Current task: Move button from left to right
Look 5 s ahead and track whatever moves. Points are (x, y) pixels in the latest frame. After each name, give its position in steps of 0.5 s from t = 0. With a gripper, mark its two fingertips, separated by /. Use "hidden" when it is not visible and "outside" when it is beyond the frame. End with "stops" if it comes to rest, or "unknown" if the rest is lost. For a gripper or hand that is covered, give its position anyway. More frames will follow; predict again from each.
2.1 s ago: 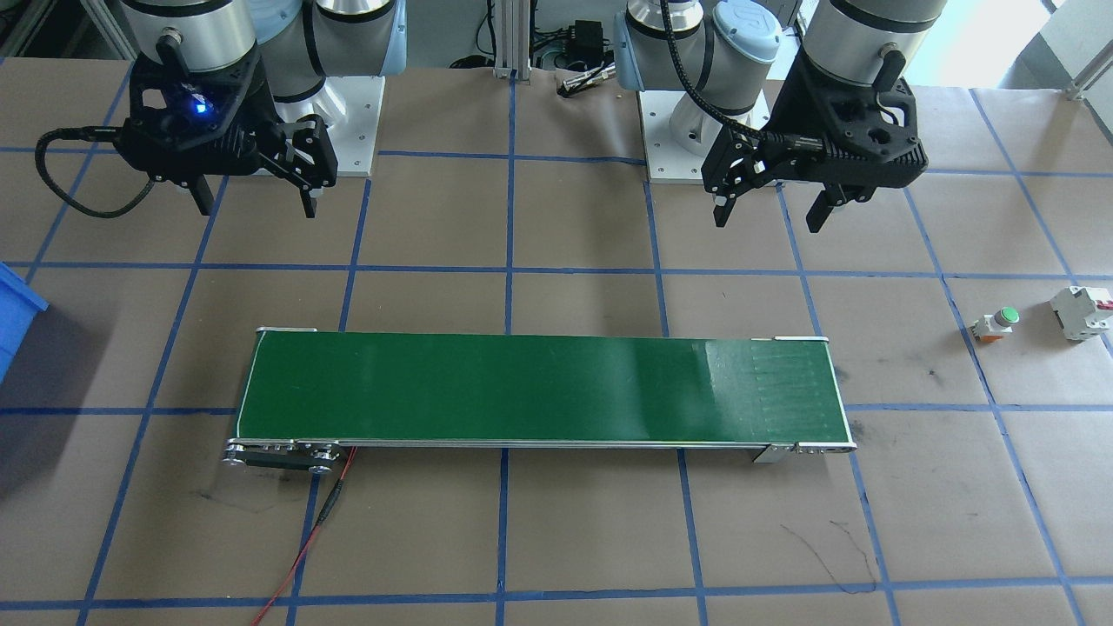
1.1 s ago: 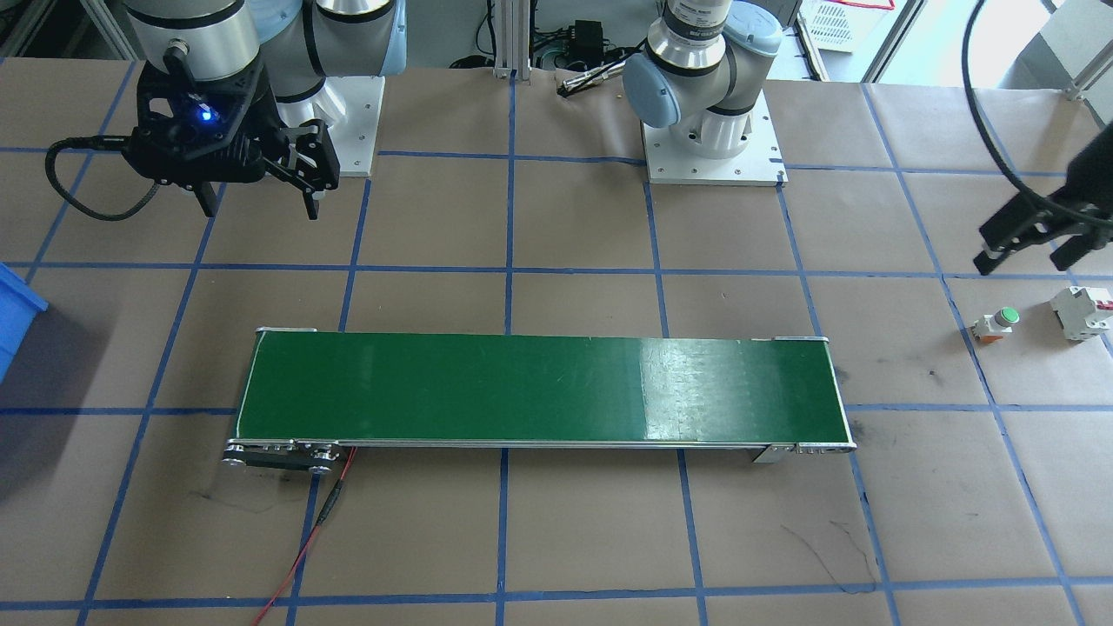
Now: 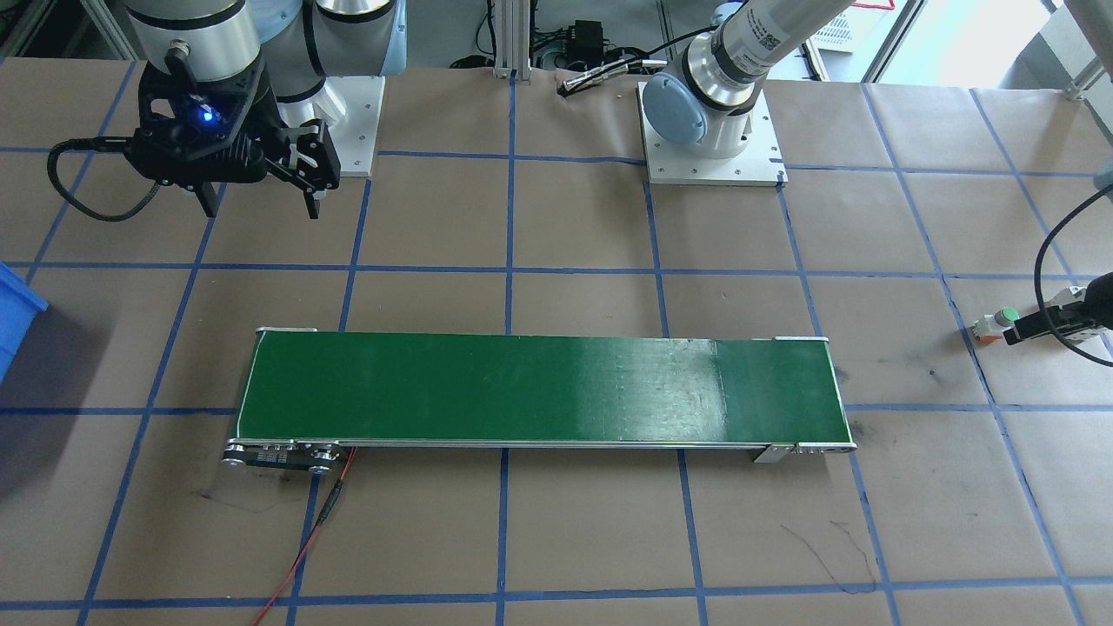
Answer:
green push button with white and orange base: (993, 325) (993, 325) (993, 325) (993, 325) (998, 322) (1008, 316) (952, 345) (872, 385) (839, 394) (824, 393) (812, 393)
right gripper: (1009, 341)/(1069, 341) (976, 332)/(1026, 330) (978, 331)/(1021, 330) (980, 331)/(1016, 330) (984, 327)/(1018, 327) (989, 321)/(1026, 321) (932, 350)/(970, 350) (854, 389)/(891, 388) (825, 399)/(857, 392) (812, 397)/(843, 390) (803, 393)/(834, 386)

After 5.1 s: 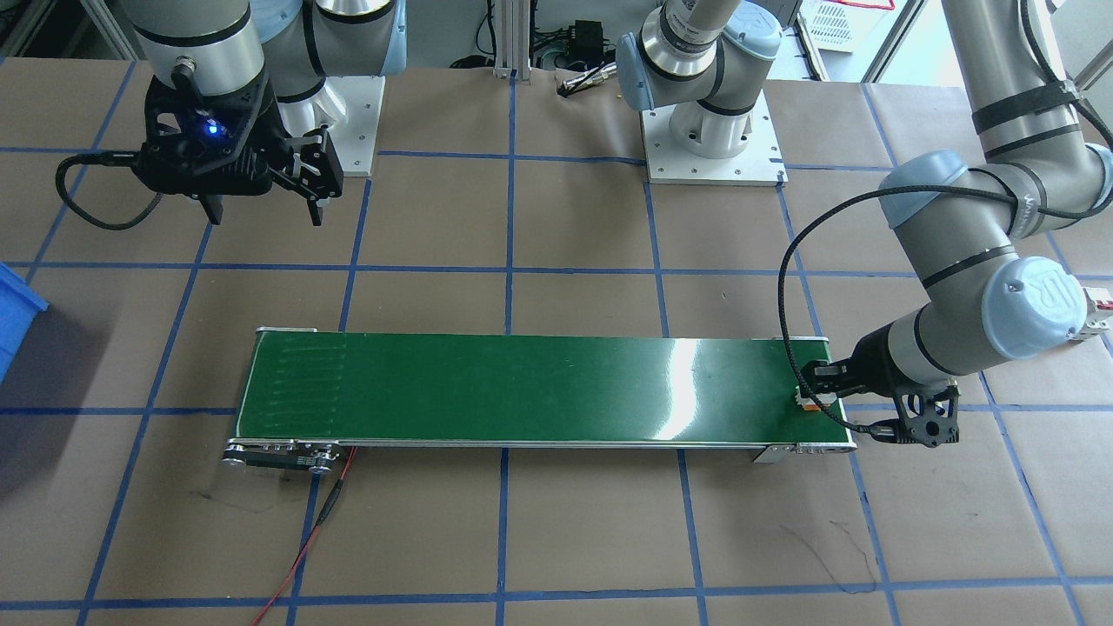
green push button with white and orange base: (810, 393) (778, 392) (741, 391) (703, 390) (666, 389) (630, 389) (594, 389) (558, 388) (523, 387) (486, 386) (451, 386)
left gripper: (214, 223)/(317, 224) (214, 223)/(317, 224) (214, 223)/(317, 225) (214, 224)/(317, 226) (215, 224)/(317, 226) (215, 224)/(317, 226) (217, 238)/(318, 239) (218, 261)/(320, 262) (228, 287)/(328, 285) (251, 318)/(346, 308) (263, 333)/(356, 327)
right gripper: (802, 393)/(833, 386) (772, 341)/(834, 344) (744, 293)/(814, 300) (715, 246)/(788, 256) stops

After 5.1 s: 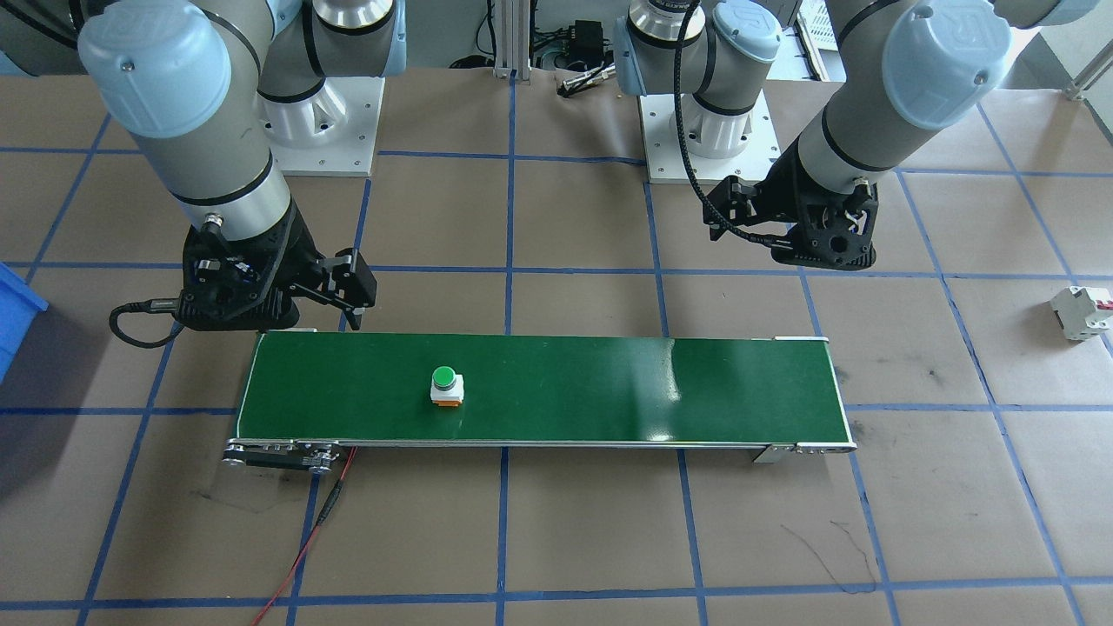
green push button with white and orange base: (447, 386) (409, 386) (372, 386) (322, 386) (219, 389) (75, 395) hidden hidden hidden hidden hidden
left gripper: (264, 334)/(356, 329) (299, 364)/(369, 355) (333, 393)/(382, 382) (305, 401)/(343, 386) (203, 403)/(241, 388) (54, 405)/(99, 394) outside outside outside outside outside

